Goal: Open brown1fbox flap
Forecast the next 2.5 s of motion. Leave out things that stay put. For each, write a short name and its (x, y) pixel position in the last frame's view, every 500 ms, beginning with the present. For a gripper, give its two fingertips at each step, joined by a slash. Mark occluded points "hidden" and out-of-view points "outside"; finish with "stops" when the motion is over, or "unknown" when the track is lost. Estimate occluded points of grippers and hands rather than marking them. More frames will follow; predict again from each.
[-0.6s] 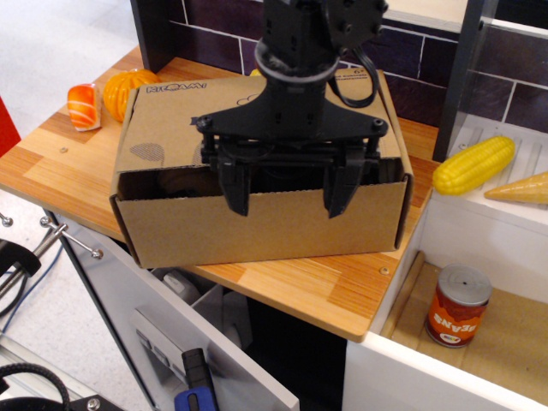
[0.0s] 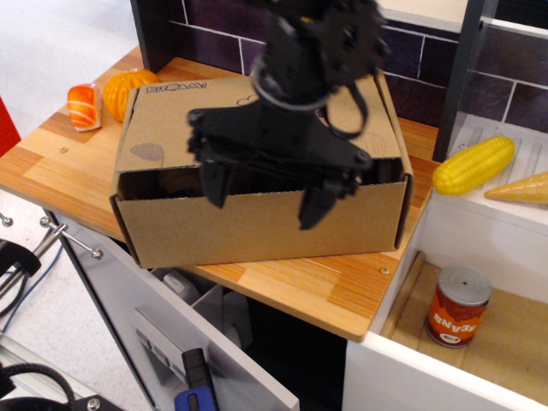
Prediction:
brown cardboard box flap: (259, 121) (259, 121) (259, 121) (258, 117) (256, 98) (252, 53)
black robot gripper: (218, 207)/(305, 229) (215, 173)/(290, 213) (200, 158)/(266, 201) (200, 143)/(262, 190) (195, 93)/(251, 152) (188, 10)/(242, 66)

